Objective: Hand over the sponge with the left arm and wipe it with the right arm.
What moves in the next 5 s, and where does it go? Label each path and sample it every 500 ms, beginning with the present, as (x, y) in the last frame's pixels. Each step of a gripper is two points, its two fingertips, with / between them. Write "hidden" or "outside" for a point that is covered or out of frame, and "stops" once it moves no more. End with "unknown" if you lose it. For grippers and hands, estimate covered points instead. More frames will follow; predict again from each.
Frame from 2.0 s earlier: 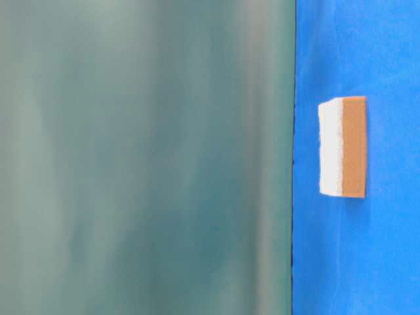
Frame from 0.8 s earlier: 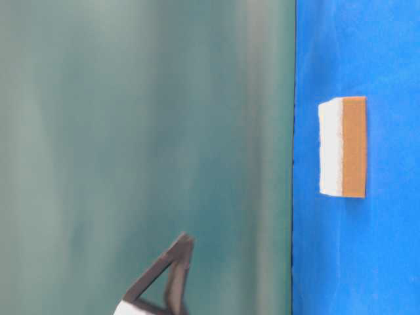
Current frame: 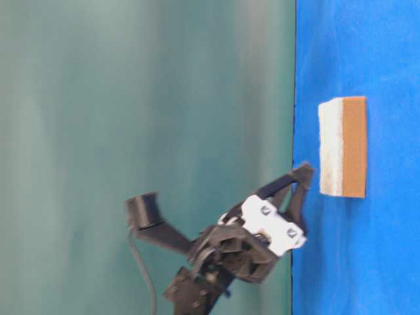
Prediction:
white and brown sponge: (343, 147) (343, 146) (342, 145) (287, 167) (229, 174) (238, 179) (238, 179) (238, 179) (242, 181) (251, 187) (254, 181)
left gripper: (311, 169)/(305, 164) (357, 156)/(346, 154) (364, 150)/(351, 150) (303, 175)/(294, 173) (249, 184)/(243, 180) (259, 188)/(252, 185) (259, 188)/(252, 185) (259, 188)/(252, 185) (262, 190)/(255, 187) (269, 195)/(262, 191) (264, 201)/(256, 196)
right gripper: outside outside outside outside outside outside (136, 78)/(146, 73) (177, 159)/(189, 152) (215, 164)/(220, 153) (249, 175)/(250, 161) (264, 169)/(260, 162)

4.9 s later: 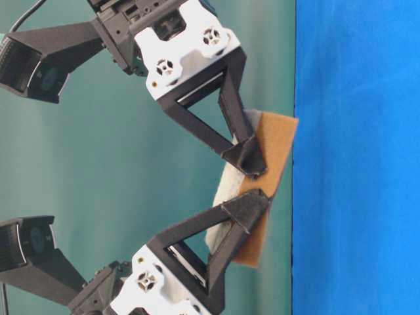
white and brown sponge: (251, 187) (265, 160) (279, 137) (333, 132) (404, 138) (385, 138) (384, 143) (386, 143) (379, 139) (377, 139) (415, 141)
left gripper: (268, 195)/(261, 190) (249, 224)/(240, 214) (220, 253)/(210, 244) (196, 271)/(186, 265) (196, 271)/(186, 265) (196, 271)/(186, 265) (196, 270)/(186, 264) (197, 275)/(189, 265) (199, 281)/(194, 265) (200, 286)/(198, 265) (200, 286)/(198, 265)
right gripper: (261, 175)/(258, 167) (272, 147)/(269, 142) (284, 124)/(280, 121) (340, 120)/(333, 117) (413, 129)/(402, 125) (392, 130)/(382, 127) (393, 134)/(381, 131) (397, 134)/(385, 131) (388, 130)/(377, 128) (388, 130)/(376, 127) (419, 120)/(417, 117)

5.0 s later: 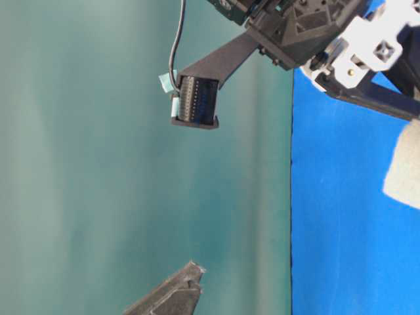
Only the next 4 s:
white and brown sponge: (415, 141) (411, 135) (396, 136) (393, 136) (396, 136) stops
left gripper: (200, 286)/(198, 265) (200, 286)/(198, 265) (200, 286)/(198, 265) (200, 286)/(198, 265) (200, 286)/(198, 265) (200, 286)/(198, 265) (200, 286)/(198, 265) (185, 296)/(183, 278) outside
right gripper: (419, 120)/(417, 117) (419, 125)/(413, 120) (403, 126)/(393, 123) (400, 127)/(388, 123) (413, 126)/(386, 123) (387, 122)/(366, 120) (319, 115)/(309, 112) (228, 70)/(228, 61) outside

